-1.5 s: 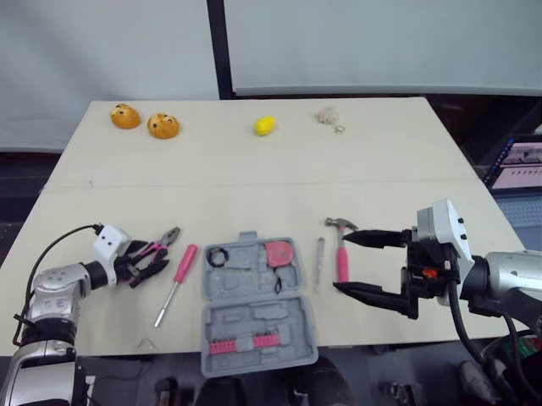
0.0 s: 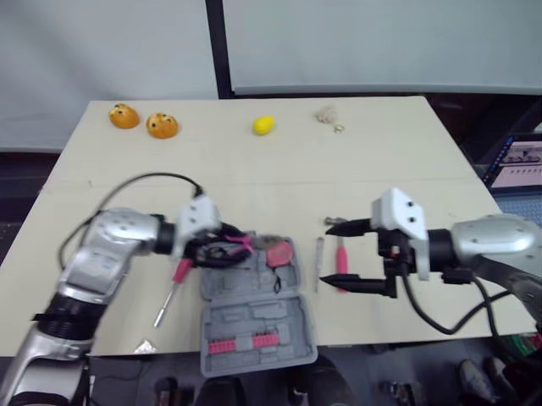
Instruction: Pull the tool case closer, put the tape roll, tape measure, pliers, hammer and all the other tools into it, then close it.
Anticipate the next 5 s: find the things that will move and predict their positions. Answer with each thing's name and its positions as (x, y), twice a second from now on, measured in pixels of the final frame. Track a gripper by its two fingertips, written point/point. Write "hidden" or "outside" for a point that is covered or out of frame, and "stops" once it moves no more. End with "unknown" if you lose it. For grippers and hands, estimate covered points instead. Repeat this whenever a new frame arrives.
pink and black pliers: (243, 245) (255, 248) (268, 252) (270, 255) (262, 259) (252, 271) (240, 279) (235, 281) stops
left gripper: (250, 238)/(248, 255) (265, 240)/(264, 257) (279, 242)/(280, 259) (268, 245)/(268, 267) (225, 249)/(224, 284) (198, 259)/(194, 300) (190, 264)/(186, 304) (189, 263)/(185, 303) (190, 261)/(187, 301) (193, 257)/(190, 297) (195, 253)/(192, 293)
right gripper: (324, 233)/(319, 278) (309, 239)/(305, 273) (294, 245)/(291, 267) (287, 252)/(285, 262) (283, 255)/(282, 265) (273, 265)/(273, 274) (262, 272)/(262, 281) (256, 274)/(256, 284) (256, 270)/(256, 282) (249, 265)/(249, 275) (234, 266)/(235, 269)

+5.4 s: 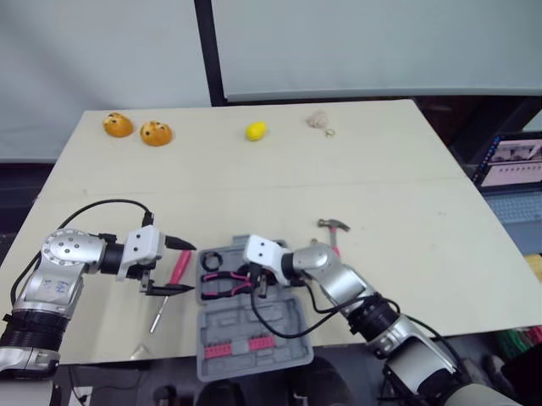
pink and black pliers: (237, 284) (238, 284) (241, 281) (241, 281) (241, 281) (241, 281) (243, 280) (246, 273) (249, 261) (253, 249) (253, 247)
grey tool case: (252, 309) (252, 309) (255, 305) (255, 305) (255, 305) (255, 305) (256, 305) (258, 296) (260, 283) (261, 269) (262, 268)
left gripper: (197, 249)/(195, 288) (197, 261)/(198, 300) (100, 274)/(122, 299) (84, 277)/(107, 302) (155, 292)/(162, 321) (192, 304)/(193, 318) (205, 302)/(205, 305) (213, 291)/(212, 293) (217, 277)/(216, 279) (222, 263)/(219, 265) (223, 262)/(220, 265)
right gripper: (237, 271)/(239, 274) (276, 249)/(277, 255) (443, 259)/(423, 288) (433, 262)/(417, 292) (355, 275)/(350, 298) (315, 286)/(315, 296) (302, 290)/(303, 292) (298, 284)/(299, 286) (299, 273)/(300, 275) (300, 262)/(301, 264) (300, 260)/(302, 262)

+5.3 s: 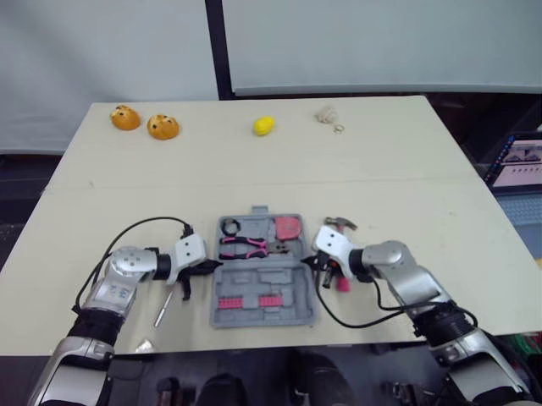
clear tester screwdriver: (318, 263) (318, 263) (318, 263) (318, 263) (318, 263) (318, 263) (318, 263) (316, 263) (316, 263) (317, 258) (316, 246)
left gripper: (223, 263)/(219, 266) (139, 260)/(147, 275) (55, 277)/(80, 296) (80, 275)/(108, 295) (133, 266)/(158, 288) (185, 257)/(204, 285) (226, 248)/(227, 294) (234, 239)/(230, 287) (234, 236)/(231, 285) (233, 235)/(229, 283) (214, 240)/(210, 286)
right gripper: (301, 260)/(302, 262) (402, 255)/(392, 273) (492, 258)/(468, 284) (465, 253)/(440, 282) (410, 245)/(387, 277) (360, 241)/(339, 270) (338, 252)/(313, 263) (331, 256)/(314, 265) (325, 260)/(310, 265) (322, 260)/(310, 264) (319, 253)/(311, 260)

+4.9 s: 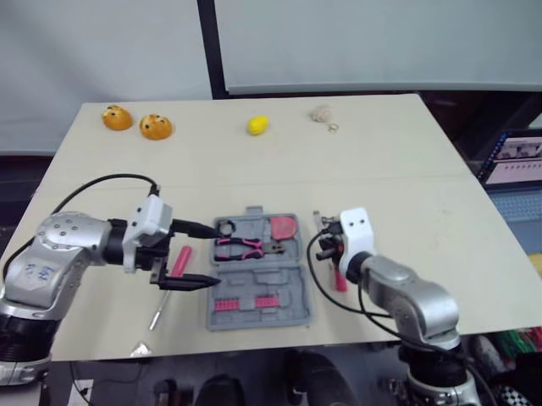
pink and black pliers: (249, 249) (246, 249) (243, 249) (242, 249) (238, 246) (242, 244) (238, 245) (240, 245) (247, 244) stops
grey tool case: (259, 270) (256, 270) (254, 270) (253, 270) (249, 267) (251, 265) (248, 266) (250, 266) (256, 265) stops
clear tester screwdriver: (324, 239) (285, 270) (247, 275) (238, 274) (235, 272) (239, 271) (235, 271) (237, 271) (243, 271) stops
left gripper: (224, 235)/(221, 281) (173, 261)/(168, 305) (167, 265)/(164, 308) (170, 260)/(169, 302) (173, 259)/(173, 301) (177, 255)/(177, 297) (181, 246)/(181, 288) (183, 243)/(183, 283) (183, 241)/(184, 281) (173, 242)/(181, 278) (119, 255)/(139, 282)
right gripper: (327, 250)/(318, 256) (288, 268)/(282, 277) (257, 270)/(254, 279) (251, 270)/(248, 279) (243, 265)/(242, 281) (234, 261)/(230, 279) (234, 264)/(234, 267) (240, 267)/(241, 270) (246, 272)/(246, 276) (312, 226)/(307, 236) (437, 239)/(411, 261)

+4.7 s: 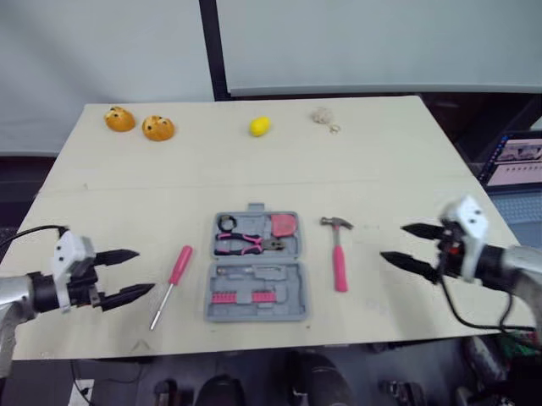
pink and black pliers: (247, 244) (252, 244) (249, 244) (246, 244) (246, 244) (243, 245) (241, 245) (241, 245) (241, 245) (235, 246) (237, 246)
grey tool case: (256, 265) (260, 265) (257, 265) (254, 265) (254, 265) (252, 265) (250, 266) stops
pink-handled hammer: (338, 252) (342, 253) (339, 252) (336, 251) (340, 254) (358, 273) (368, 286) (366, 285) (363, 284) (360, 282) (356, 265)
left gripper: (140, 254)/(156, 284) (106, 256)/(129, 281) (169, 235)/(183, 272) (230, 220)/(234, 268) (240, 220)/(242, 267) (245, 223)/(245, 271) (228, 234)/(224, 281) (214, 233)/(211, 280) (213, 228)/(211, 275) (212, 224)/(212, 272) (216, 225)/(217, 272)
right gripper: (401, 228)/(379, 254) (462, 247)/(432, 266) (421, 242)/(387, 253) (357, 235)/(329, 240) (343, 239)/(326, 243) (355, 256)/(344, 261) (375, 259)/(356, 270) (371, 247)/(366, 276) (352, 250)/(375, 266) (351, 260)/(362, 258) (359, 260)/(359, 263)

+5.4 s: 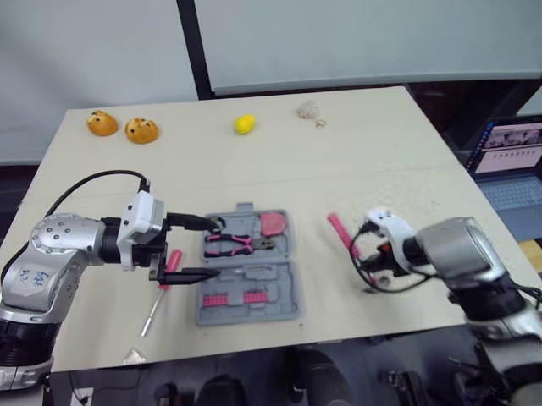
pink and black pliers: (238, 245) (238, 245) (238, 245) (238, 245) (238, 245) (238, 245) (244, 244) (253, 242) stops
grey tool case: (247, 266) (247, 266) (247, 266) (247, 266) (247, 266) (247, 266) (253, 265) (260, 263) stops
clear tester screwdriver: (235, 272) (235, 272) (235, 272) (235, 272) (235, 272) (235, 272) (241, 271) (248, 268) stops
pink-handled hammer: (353, 251) (353, 250) (353, 248) (352, 247) (352, 247) (352, 247) (325, 257) (291, 270) (264, 280) (266, 279) (261, 277)
left gripper: (220, 225)/(221, 272) (222, 226)/(221, 273) (223, 226)/(222, 274) (224, 226)/(222, 273) (220, 224)/(218, 272) (219, 223)/(217, 271) (207, 235)/(202, 283) (191, 251)/(183, 298) (179, 264)/(169, 309) (180, 265)/(172, 307) (184, 262)/(177, 305)
right gripper: (366, 260)/(357, 266) (373, 267)/(355, 273) (380, 275)/(354, 279) (378, 273)/(349, 277) (368, 263)/(343, 266) (364, 260)/(352, 265) (341, 265)/(334, 271) (314, 272)/(308, 279) (291, 277)/(287, 285) (285, 274)/(283, 283) (280, 272)/(278, 282)

